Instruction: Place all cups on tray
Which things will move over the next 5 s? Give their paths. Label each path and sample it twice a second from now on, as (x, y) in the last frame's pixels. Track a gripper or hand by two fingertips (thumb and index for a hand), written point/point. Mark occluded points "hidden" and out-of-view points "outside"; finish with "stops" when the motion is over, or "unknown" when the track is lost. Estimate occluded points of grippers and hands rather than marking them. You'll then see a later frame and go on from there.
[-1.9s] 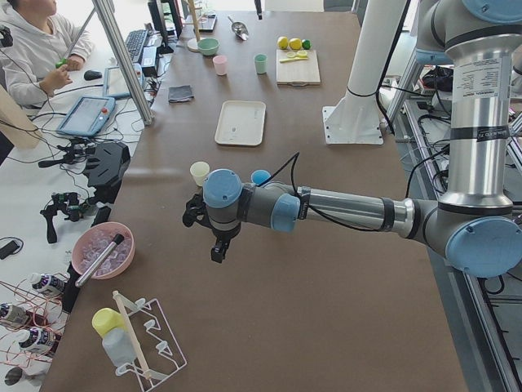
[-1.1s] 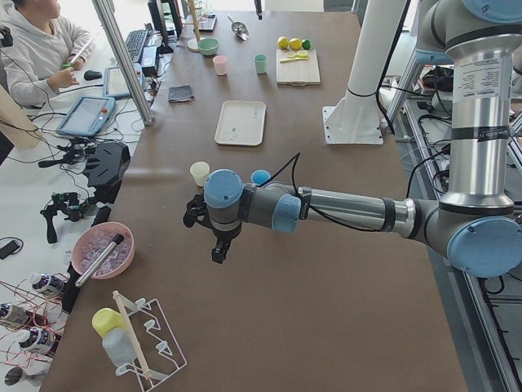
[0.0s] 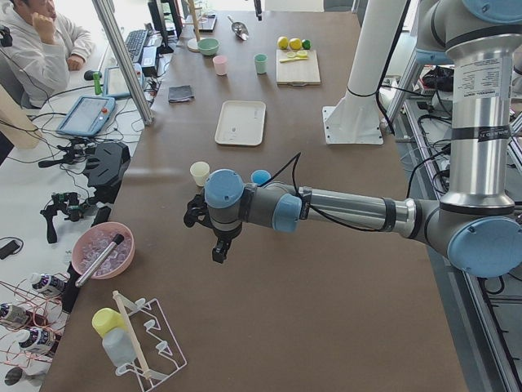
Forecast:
green cup: (260, 64) (260, 64) (260, 64) (260, 64) (260, 64) (260, 64) (258, 63) (255, 74) (253, 92) (251, 104) (251, 104)
hand on the left: (47, 20)/(38, 15) (42, 23)/(30, 18) (40, 23)/(27, 19) stops
robot's left gripper: (223, 257)/(235, 230) (223, 257)/(235, 231) (223, 258)/(235, 232) (224, 258)/(235, 232) (223, 257)/(235, 231) (222, 257)/(234, 231) (220, 251)/(231, 225) (225, 215)/(230, 193) (240, 199)/(243, 180) (252, 197)/(256, 179) (260, 195)/(263, 179)
robot's right gripper: (261, 20)/(259, 17) (259, 21)/(256, 17) (258, 25)/(254, 22) (258, 39)/(255, 36) (261, 54)/(259, 49) (262, 58)/(259, 54) (262, 60)/(261, 59) (254, 65)/(254, 65) (257, 91)/(257, 90) (253, 97)/(253, 95) (249, 91)/(252, 85)

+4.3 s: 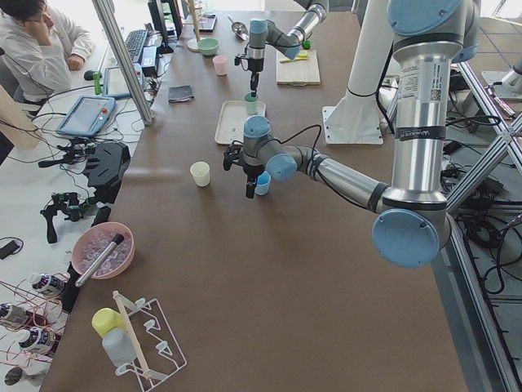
blue cup: (261, 182) (261, 180) (258, 168) (253, 149) (246, 125) (244, 121) stops
pink cup: (220, 65) (220, 65) (220, 65) (220, 65) (220, 65) (220, 65) (220, 65) hidden hidden hidden (237, 96)
robot's left gripper: (248, 197)/(251, 179) (258, 195)/(262, 179) (260, 185)/(261, 179) (251, 157)/(251, 156) (245, 128)/(245, 127) (244, 123)/(244, 122) (233, 127)/(234, 119) (198, 159)/(204, 144) (184, 185)/(190, 169) (194, 188)/(200, 174) (202, 168)/(203, 166)
robot's right gripper: (255, 96)/(255, 96) (251, 95)/(253, 91) (246, 79)/(249, 74) (237, 55)/(239, 51) (229, 50)/(231, 45) (220, 54)/(223, 49) (220, 61)/(223, 56) (223, 63)/(223, 62) (226, 69)/(226, 69) (234, 85)/(234, 85) (238, 93)/(238, 93)

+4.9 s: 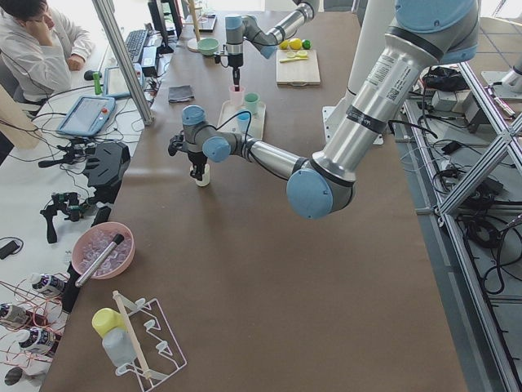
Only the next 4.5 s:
cream cup: (201, 174) (218, 146) (230, 127) stops
robot's left gripper: (200, 179)/(203, 172) (214, 139)/(214, 139) (229, 129)/(229, 126) (216, 146)/(221, 132) (197, 194)/(211, 177) (199, 244)/(216, 223) (225, 263)/(237, 238) (231, 266)/(242, 241) stops
robot's right gripper: (238, 92)/(238, 91) (237, 96)/(238, 93) (229, 76)/(231, 71) (228, 53)/(229, 49) (234, 32)/(235, 28) (246, 20)/(246, 15) (250, 10)/(249, 6) stops

